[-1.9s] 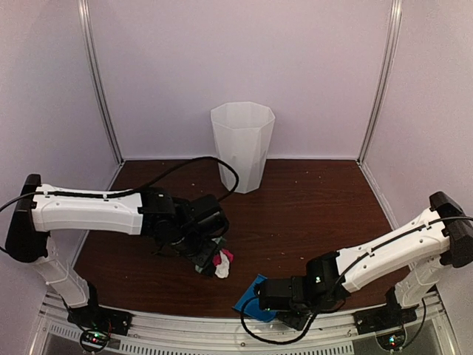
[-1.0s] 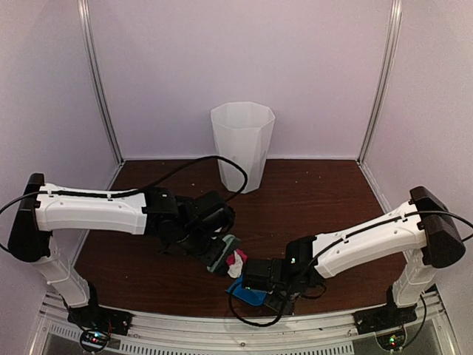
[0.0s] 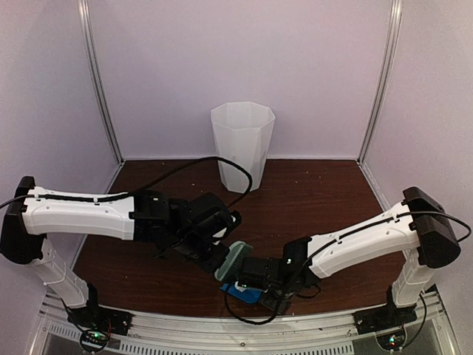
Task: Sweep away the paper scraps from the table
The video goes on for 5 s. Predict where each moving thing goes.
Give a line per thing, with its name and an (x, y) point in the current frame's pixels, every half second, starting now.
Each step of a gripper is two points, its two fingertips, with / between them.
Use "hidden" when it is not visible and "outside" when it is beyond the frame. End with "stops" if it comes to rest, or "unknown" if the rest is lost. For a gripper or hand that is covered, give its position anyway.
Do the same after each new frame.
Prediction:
green hand brush: (227, 258) (234, 255) (230, 246) (223, 231) (205, 217) (214, 225) (231, 235) (234, 238) (229, 225) (212, 211) (185, 215)
blue dustpan: (248, 289) (246, 286) (246, 281) (244, 276) (247, 277) (245, 268) (245, 265) (248, 262) (245, 253) (244, 249) (236, 229)
pink paper scrap: hidden hidden (246, 257) (231, 249) (228, 246) (228, 246) (238, 255) (246, 258) (242, 244) (242, 240) (236, 220)
white paper scrap: (242, 284) (250, 286) (251, 283) (250, 281) (253, 282) (251, 271) (253, 271) (256, 270) (253, 261) (252, 258) (244, 238)
black paper scrap: hidden (239, 283) (241, 276) (240, 272) (243, 274) (242, 262) (244, 265) (247, 266) (243, 256) (242, 252) (234, 232)
robot's left gripper: (221, 260)/(223, 261) (226, 257)/(228, 258) (222, 247)/(223, 248) (215, 234)/(217, 235) (196, 218)/(198, 219) (209, 230)/(211, 231) (224, 237)/(226, 238) (225, 240)/(227, 241) (221, 227)/(223, 228) (204, 213)/(206, 214) (167, 226)/(169, 227)
robot's right gripper: (272, 298)/(275, 293) (269, 296)/(272, 292) (270, 296)/(273, 292) (266, 292)/(269, 288) (270, 292)/(274, 288) (267, 281)/(271, 277) (267, 279)/(270, 275) (271, 279)/(274, 275) (266, 272)/(270, 268) (266, 269)/(269, 266) (260, 256)/(264, 253)

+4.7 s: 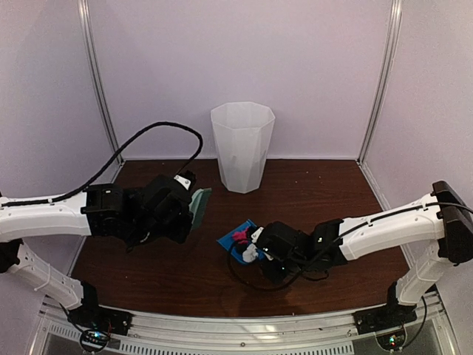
green hand brush: (194, 211) (176, 219) (162, 227) (164, 228) (167, 230) (168, 231) (169, 231) (169, 231) (169, 231) (170, 231) (174, 230)
blue dustpan: (242, 244) (229, 215) (216, 184) (209, 153) (210, 126) (215, 103) (222, 86) (223, 81) (226, 77) (230, 86) (245, 116)
pink paper scrap: (240, 235) (232, 207) (224, 176) (219, 145) (219, 120) (223, 99) (231, 86) (228, 87) hidden hidden hidden
white paper scrap: (250, 254) (238, 224) (225, 192) (217, 159) (215, 131) (215, 115) hidden hidden hidden hidden hidden
black paper scrap: (240, 248) (229, 216) (216, 183) (209, 150) (208, 122) (213, 98) (223, 80) hidden hidden hidden hidden
robot's left gripper: (185, 216)/(187, 217) (160, 232)/(162, 232) (155, 232)/(157, 233) (159, 233)/(161, 234) (161, 234)/(163, 235) (162, 235)/(164, 235) (162, 235)/(164, 236) (162, 235)/(164, 236) (162, 235)/(164, 235) (162, 234)/(163, 235) (167, 234)/(168, 235)
robot's right gripper: (264, 265)/(268, 262) (255, 240)/(260, 237) (237, 208)/(242, 205) (224, 171)/(229, 169) (222, 144)/(227, 143) (224, 123)/(228, 123) (225, 104)/(228, 106) (222, 98)/(224, 101) (225, 90)/(225, 94) (228, 111)/(228, 115) (246, 127)/(248, 129)

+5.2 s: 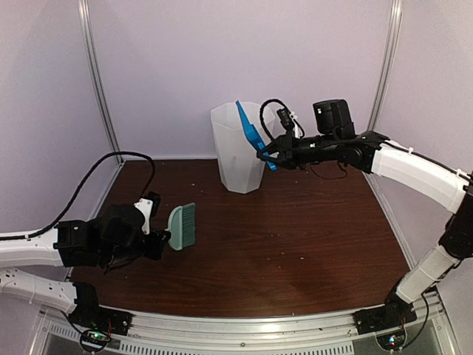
green hand brush: (176, 229) (185, 240) (207, 257) (221, 271) (228, 277) (231, 281) stops
blue dustpan: (253, 134) (297, 190) (309, 242) (303, 267) (297, 271) (292, 274) (288, 274) stops
robot's left gripper: (167, 234)/(169, 235) (175, 245)/(176, 245) (197, 261)/(198, 262) (210, 273)/(211, 273) (216, 281)/(217, 281) (215, 282)/(219, 283) (209, 279)/(218, 281) (201, 276)/(215, 280) (190, 263)/(209, 268) (160, 239)/(189, 245) (145, 234)/(175, 240)
robot's right gripper: (258, 155)/(261, 157) (304, 215)/(308, 215) (317, 266)/(321, 265) (316, 289)/(320, 287) (310, 293)/(315, 291) (297, 296)/(308, 292) (287, 296)/(298, 292) (278, 297)/(288, 292) (274, 285)/(294, 276) (294, 224)/(324, 219) (322, 206)/(352, 205)

